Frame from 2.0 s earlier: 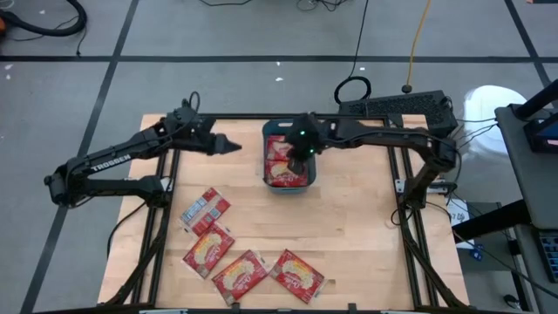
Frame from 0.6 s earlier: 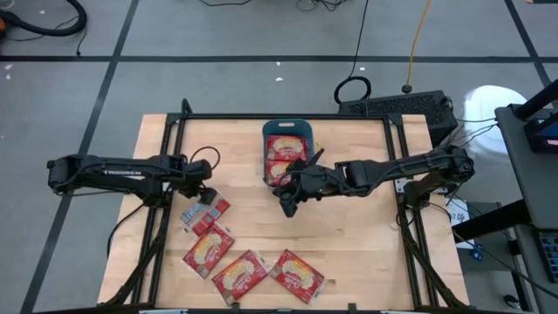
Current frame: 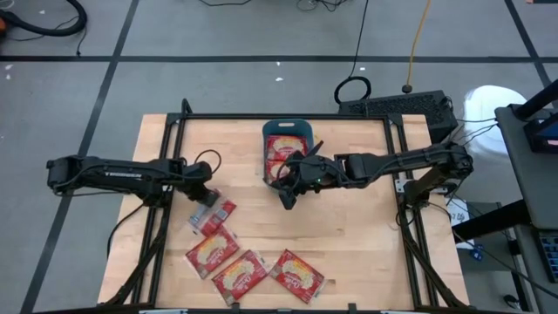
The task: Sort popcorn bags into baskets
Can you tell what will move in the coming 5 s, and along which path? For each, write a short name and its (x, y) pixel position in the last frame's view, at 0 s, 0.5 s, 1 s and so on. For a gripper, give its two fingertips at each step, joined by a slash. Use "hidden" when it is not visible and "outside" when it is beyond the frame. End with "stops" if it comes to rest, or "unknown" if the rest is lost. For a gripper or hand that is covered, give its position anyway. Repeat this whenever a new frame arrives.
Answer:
red popcorn bag: (213, 215) (231, 201) (250, 173) (251, 164) (253, 166) (273, 157) (285, 145) (286, 144) (289, 137) (293, 120) (287, 112)
robot's left gripper: (209, 202)/(209, 202) (227, 189)/(227, 189) (245, 160)/(245, 160) (240, 140)/(240, 141) (245, 164)/(244, 164) (267, 140)/(267, 140) (274, 136)/(274, 136) (276, 136)/(276, 137) (278, 138)/(278, 139) (252, 118)/(256, 126) (233, 150)/(237, 156)
robot's right gripper: (272, 186)/(273, 185) (273, 186)/(274, 185) (279, 182)/(280, 180) (287, 165)/(287, 155) (284, 175)/(281, 162) (291, 175)/(295, 155) (296, 157)/(303, 139) (296, 156)/(299, 146) (298, 144)/(298, 143) (300, 128)/(301, 127) (292, 117)/(293, 116)

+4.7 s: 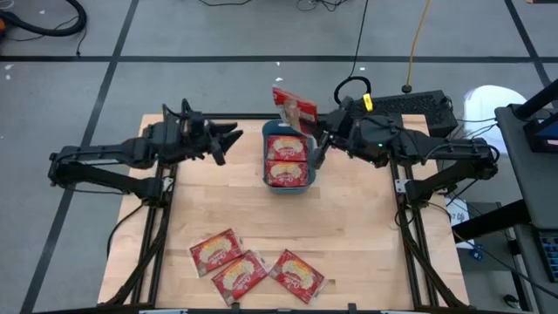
red popcorn bag: (295, 111) (282, 113) (275, 117) (280, 127) (285, 138) (286, 142) stops
robot's left gripper: (239, 125)/(244, 131) (232, 163)/(236, 169) stops
robot's right gripper: (300, 119)/(300, 118) (285, 121)/(286, 120) (287, 121)/(287, 120) (286, 130)/(286, 129) (290, 137)/(290, 136) (291, 133)/(291, 132) (297, 138)/(296, 135) (291, 152)/(291, 145) (287, 144)/(287, 144) (288, 145)/(288, 143) (286, 156)/(289, 150)

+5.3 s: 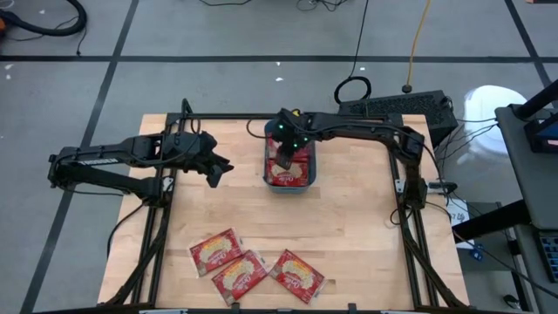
red popcorn bag: (216, 252) (216, 252) (216, 252) (216, 252) (216, 252) (216, 252) (220, 251) (229, 247) (239, 240) (250, 228) (260, 215)
robot's left gripper: (230, 162)/(234, 168) (230, 162)/(234, 168) (228, 166)/(232, 171) (221, 208)/(224, 214) (195, 241)/(206, 252) (189, 247)/(197, 261) (191, 245)/(195, 258) (206, 255)/(206, 255) (213, 251)/(213, 251) (228, 243)/(228, 243) (243, 238)/(243, 238)
robot's right gripper: (278, 154)/(280, 149) (280, 143)/(280, 143) (283, 130)/(283, 130) (294, 152)/(294, 152) (304, 189)/(304, 189) (322, 207)/(322, 207) (333, 205)/(333, 205) (328, 205)/(328, 205) (315, 207)/(315, 207) (300, 222)/(300, 222) (291, 229)/(288, 219)

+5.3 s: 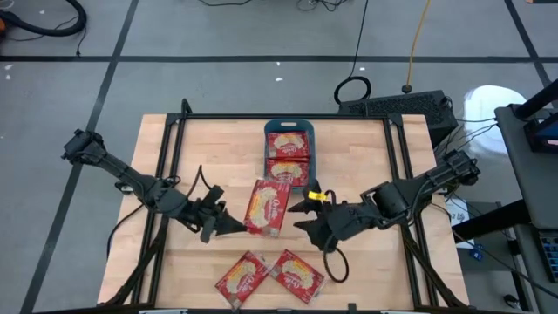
red popcorn bag: (267, 208) (270, 202) (270, 203) (272, 202) (276, 194) (279, 186) (281, 184) (283, 188) (289, 179) (286, 153) (295, 151)
robot's left gripper: (247, 230)/(247, 230) (250, 226)/(250, 226) (249, 227)/(249, 227) (251, 222)/(250, 224) (243, 177)/(243, 186) (278, 150)/(282, 171) (292, 179)/(293, 197) (289, 189)/(288, 196) (280, 174)/(280, 175) (267, 145)/(267, 146) (272, 143)/(272, 145)
robot's right gripper: (294, 223)/(289, 210) (284, 210)/(279, 202) (279, 210)/(276, 205) (280, 200)/(280, 199) (298, 177)/(298, 176) (294, 164)/(295, 164) (299, 192)/(299, 192) (298, 196)/(298, 195) (316, 185)/(316, 178) (311, 175)/(314, 156) (304, 163)/(305, 154)

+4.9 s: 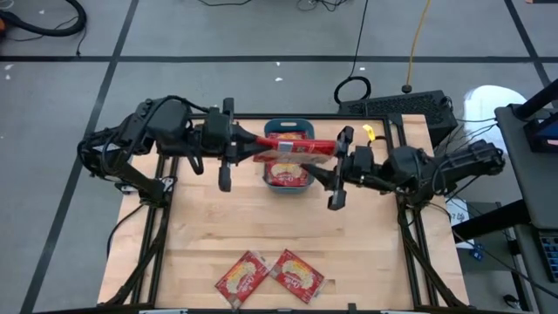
red popcorn bag: (295, 151) (294, 153) (288, 161) (288, 162) (288, 164) (287, 166) (287, 165) (286, 163) (288, 161) (289, 160) (287, 166)
robot's left gripper: (272, 142)/(272, 144) (264, 137)/(265, 147) (265, 130)/(267, 146) (290, 152)/(290, 173) (288, 150)/(289, 166) (291, 163)/(289, 176) (288, 162)/(287, 177) (292, 166)/(291, 170) (291, 158)/(291, 160) stops
robot's right gripper: (302, 165)/(305, 151) (305, 161)/(305, 158) (299, 171)/(300, 170) (301, 166)/(302, 165) (298, 171)/(299, 171) (297, 173)/(297, 172) (297, 173)/(297, 172) (297, 171)/(297, 170) (305, 173)/(307, 166) (333, 175)/(336, 169) (345, 175)/(349, 169)

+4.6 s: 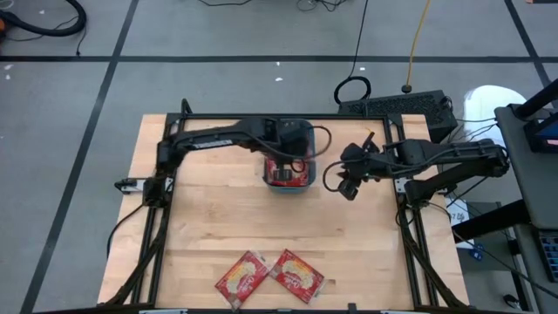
red popcorn bag: (289, 160) (286, 167) stops
robot's left gripper: (291, 155)/(291, 157) (289, 156)/(289, 157) (292, 156)/(292, 159) (295, 158)/(295, 163) (288, 168)/(289, 179) (278, 167)/(279, 172) (273, 174)/(273, 174) (274, 160)/(274, 160) (264, 150)/(264, 151) (236, 225)/(237, 231) (215, 277)/(221, 291)
robot's right gripper: (337, 175)/(341, 169) (345, 174)/(349, 169) (344, 173)/(348, 168) (344, 173)/(348, 168) (344, 173)/(348, 168) (344, 173)/(348, 168) (342, 173)/(346, 168) (341, 173)/(345, 168) (339, 173)/(343, 168) (339, 182)/(342, 176) (337, 214)/(339, 208)

